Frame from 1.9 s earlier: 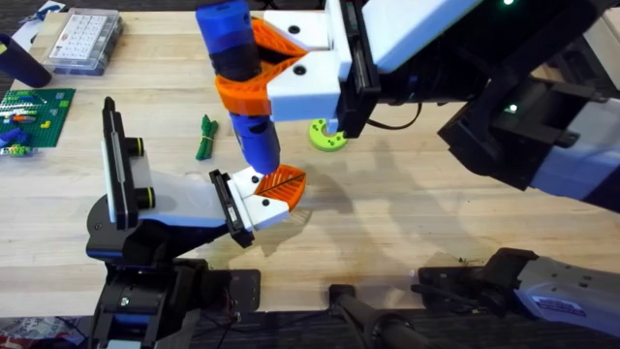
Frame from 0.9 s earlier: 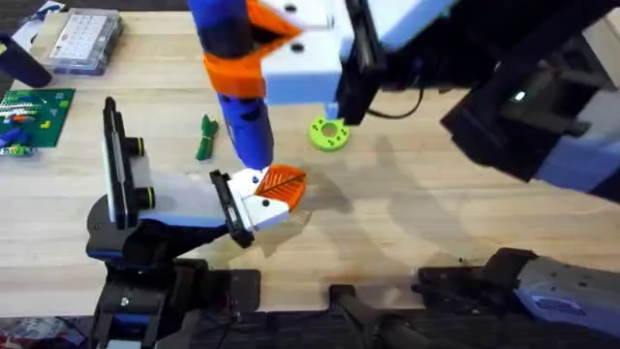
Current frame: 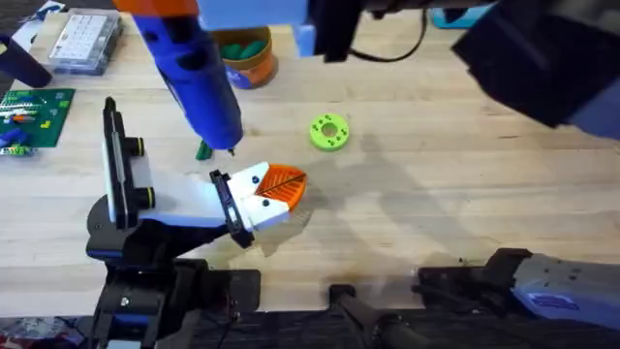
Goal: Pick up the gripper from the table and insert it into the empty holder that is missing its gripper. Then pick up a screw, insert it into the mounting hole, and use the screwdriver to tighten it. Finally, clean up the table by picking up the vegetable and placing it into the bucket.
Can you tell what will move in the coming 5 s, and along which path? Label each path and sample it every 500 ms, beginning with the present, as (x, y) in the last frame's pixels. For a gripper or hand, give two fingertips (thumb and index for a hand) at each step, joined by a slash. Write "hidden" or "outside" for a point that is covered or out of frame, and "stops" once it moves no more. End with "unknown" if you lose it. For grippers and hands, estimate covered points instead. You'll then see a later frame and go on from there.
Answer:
blue electric screwdriver: (172, 24) (178, 37) (199, 76) (200, 82) (201, 87) (202, 89) (202, 91) (203, 92) (204, 93) (202, 80) (198, 43)
robot's right gripper: outside outside (159, 59)/(159, 57) (167, 74)/(167, 72) (168, 76)/(168, 73) (170, 78)/(170, 76) (172, 83)/(172, 81) (172, 83)/(172, 81) (177, 88)/(176, 86) (176, 86)/(175, 85) outside

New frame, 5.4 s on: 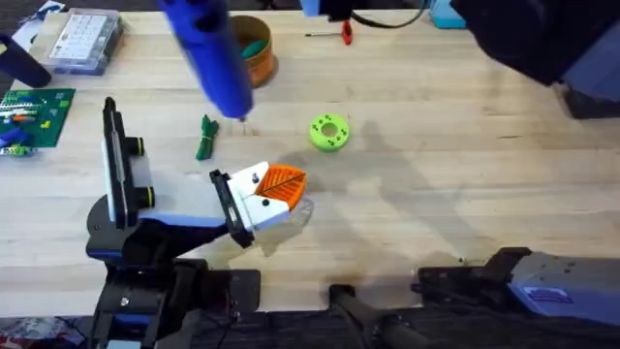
blue electric screwdriver: (194, 15) hidden hidden hidden hidden hidden (366, 47) stops
human hand: outside outside outside outside outside outside outside outside (223, 187)/(251, 169) (209, 144)/(225, 128) outside
robot's right gripper: outside outside (327, 29)/(327, 28) (347, 51)/(347, 51) (348, 62)/(351, 22) (346, 74)/(354, 33) (351, 39)/outside stops

